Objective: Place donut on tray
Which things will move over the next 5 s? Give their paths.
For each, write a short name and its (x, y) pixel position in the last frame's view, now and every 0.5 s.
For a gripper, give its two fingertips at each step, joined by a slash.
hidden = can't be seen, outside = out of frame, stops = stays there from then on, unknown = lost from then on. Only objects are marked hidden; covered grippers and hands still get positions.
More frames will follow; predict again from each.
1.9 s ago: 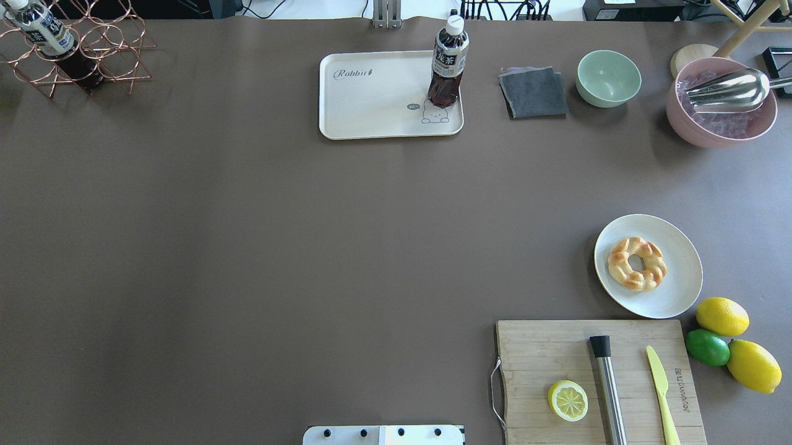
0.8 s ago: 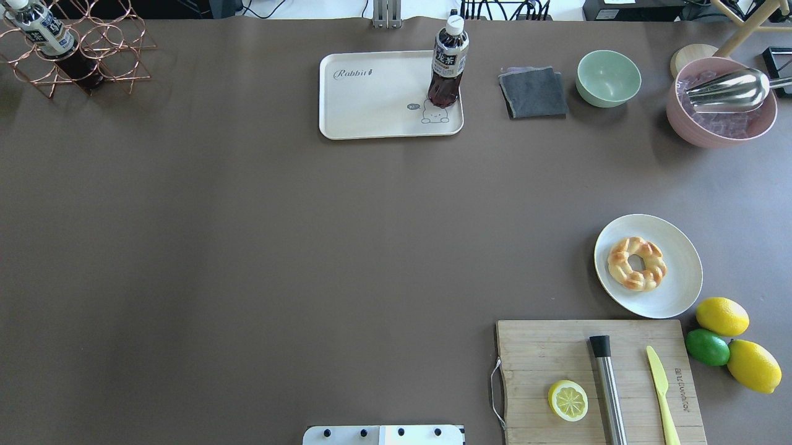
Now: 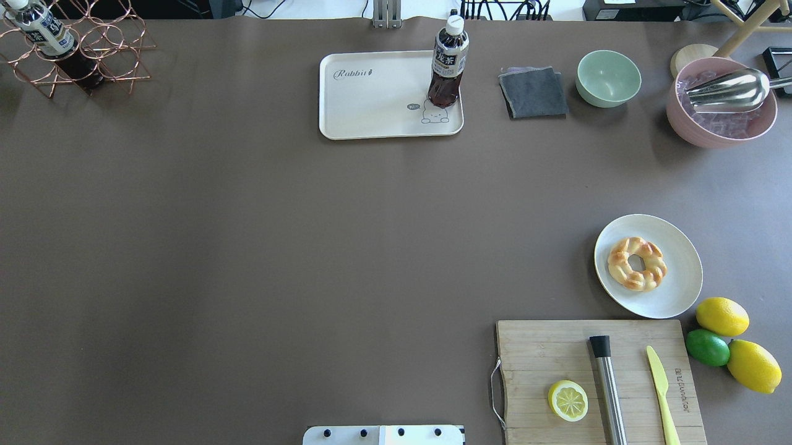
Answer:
robot's right gripper: outside outside outside outside outside (710, 180)/(755, 182) (675, 207)/(715, 210) (662, 229)/(694, 234) (686, 259)/(702, 260) (692, 262)/(712, 263) (692, 261)/(698, 261)

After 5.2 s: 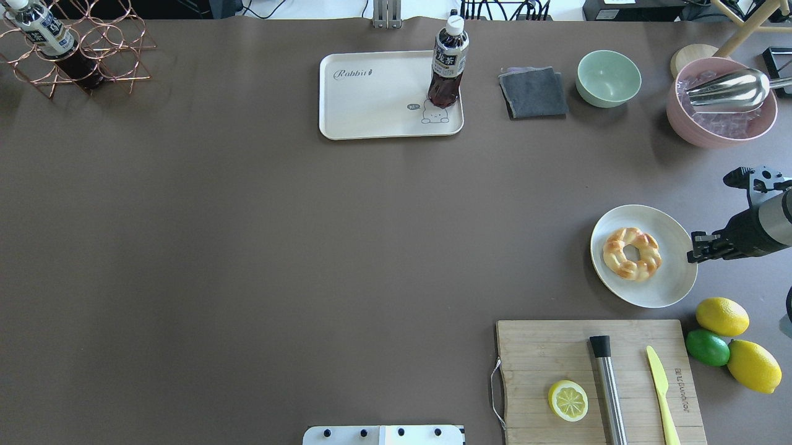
white round plate: (643, 256) (596, 224) (498, 174) (417, 173) (338, 179) (311, 179) (300, 177) (295, 175) stops
golden twisted donut: (632, 253) (584, 224) (489, 174) (410, 173) (333, 178) (307, 177) (296, 175) (291, 174) stops
robot's left gripper: outside outside outside/(13, 86) (94, 120)/(132, 114) (160, 154)/(197, 144) (199, 180)/(236, 169) (216, 190)/(248, 182) (231, 197)/(253, 191) (244, 195)/(246, 195) stops
robot's right gripper: (688, 258)/(690, 259) (649, 230)/(650, 231) (551, 179)/(552, 179) (444, 179)/(446, 180) (388, 195)/(389, 196) (362, 200)/(364, 201) (354, 197)/(356, 198) (350, 194)/(352, 195) (351, 194)/(353, 195) (343, 190)/(358, 197) (331, 171)/(378, 192)

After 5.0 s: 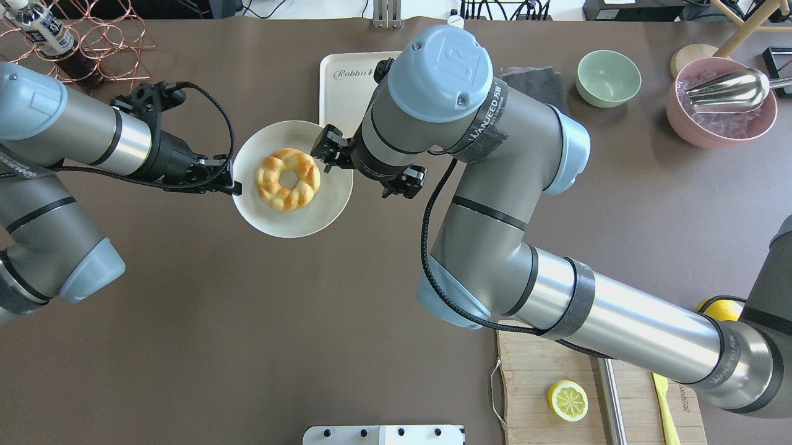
white round plate: (293, 179) (307, 115) (334, 88) (359, 67) (363, 79) stops
golden twisted donut: (288, 179) (301, 120) (331, 94) (359, 74) (364, 87) stops
robot's left gripper: (241, 193)/(242, 192) (261, 139)/(262, 138) (279, 91)/(280, 90) (333, 103)/(334, 102) (330, 90)/(333, 86) (253, 116)/(287, 93) (108, 141)/(150, 136) outside outside outside outside
robot's right gripper: (331, 170)/(379, 191) (365, 158)/(417, 176) (436, 145)/(486, 155) (521, 142)/(568, 144) (578, 141)/(623, 138) (634, 125)/(678, 120) (751, 113)/outside outside outside outside outside

